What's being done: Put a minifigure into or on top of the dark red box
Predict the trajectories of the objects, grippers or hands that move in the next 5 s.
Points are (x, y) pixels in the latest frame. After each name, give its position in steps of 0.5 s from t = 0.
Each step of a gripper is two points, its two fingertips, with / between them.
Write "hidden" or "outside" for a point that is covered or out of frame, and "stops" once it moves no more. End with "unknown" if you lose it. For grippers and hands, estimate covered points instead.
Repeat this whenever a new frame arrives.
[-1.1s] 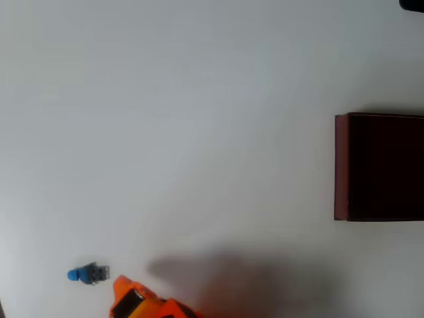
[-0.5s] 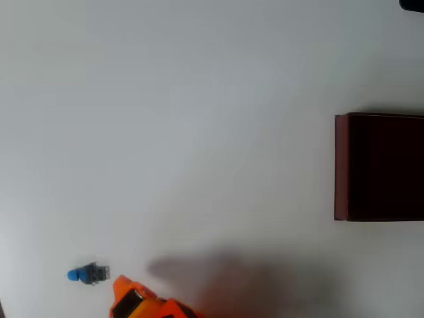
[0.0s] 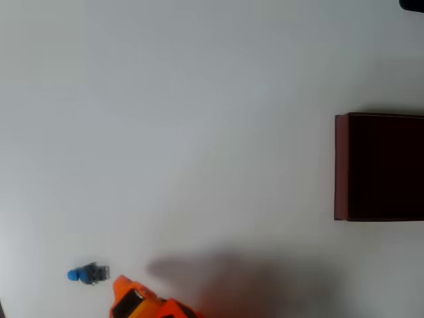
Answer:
orange gripper: (120, 277)/(117, 283) (126, 271)/(125, 279) (131, 270)/(134, 281) (107, 290)/(108, 307) (82, 278)/(81, 301) (68, 263)/(67, 292) (83, 261)/(84, 291) (90, 257)/(90, 288) (91, 259)/(92, 289) (94, 264)/(93, 289) (97, 266)/(96, 286)

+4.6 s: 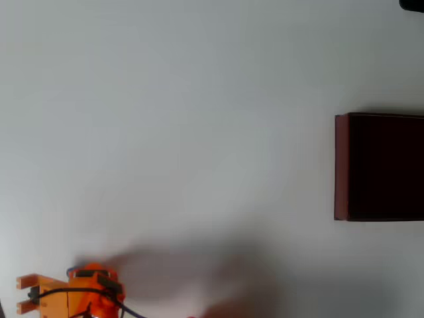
blue and grey minifigure: (89, 274) (90, 275) (94, 277) (100, 261) (186, 210) hidden hidden (388, 171) (383, 165) stops
orange gripper: (94, 265)/(93, 289) (98, 267)/(96, 286) (102, 269)/(99, 285) (112, 252)/(108, 271) (202, 205)/(194, 222) (339, 145)/(327, 160) (402, 146)/(384, 163) (394, 163)/(371, 184) (295, 175)/(279, 201) (170, 229)/(169, 247) (146, 253)/(146, 263)

